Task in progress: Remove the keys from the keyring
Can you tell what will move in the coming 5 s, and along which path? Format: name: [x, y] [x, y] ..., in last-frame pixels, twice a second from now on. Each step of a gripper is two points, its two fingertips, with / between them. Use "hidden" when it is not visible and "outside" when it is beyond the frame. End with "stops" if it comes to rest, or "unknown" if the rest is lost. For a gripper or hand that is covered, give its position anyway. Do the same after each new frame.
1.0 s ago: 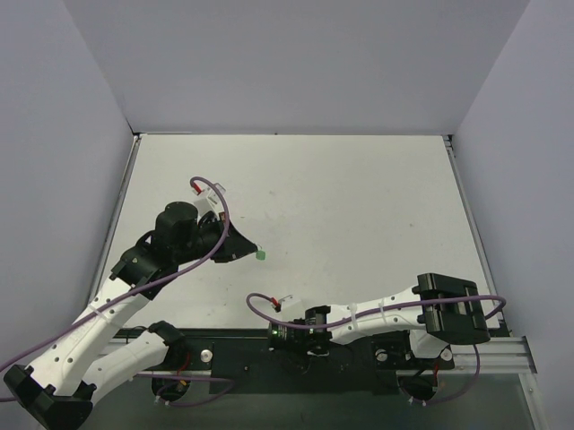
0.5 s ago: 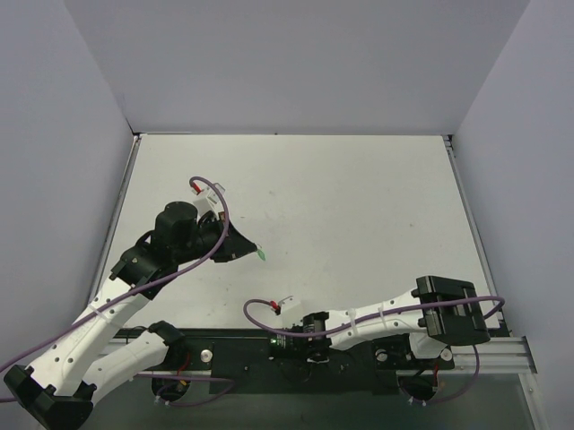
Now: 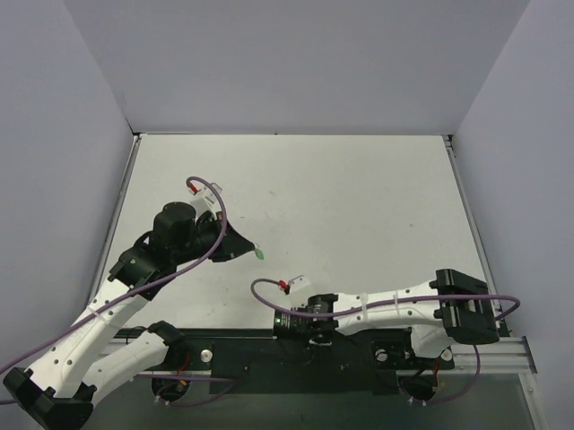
green key tag: [259, 254] [257, 255] [260, 254] [276, 246] [291, 241] stops
robot's left gripper: [253, 245]/[253, 245] [250, 246]/[250, 246] [253, 249]/[253, 249] [271, 233]/[271, 233] [281, 217]/[300, 212] [251, 222]/[273, 222] [219, 250]/[243, 253] [202, 248]/[228, 253] [196, 247]/[222, 252] [190, 246]/[217, 251] [190, 247]/[217, 251]
robot's right gripper: [313, 336]/[315, 335] [304, 279]/[318, 276] [308, 265]/[332, 261] [340, 260]/[372, 262] [347, 259]/[384, 264] [363, 249]/[400, 256] [375, 238]/[411, 248] [397, 243]/[429, 255] [426, 259]/[457, 274] [441, 266]/[468, 283] [443, 266]/[470, 285]

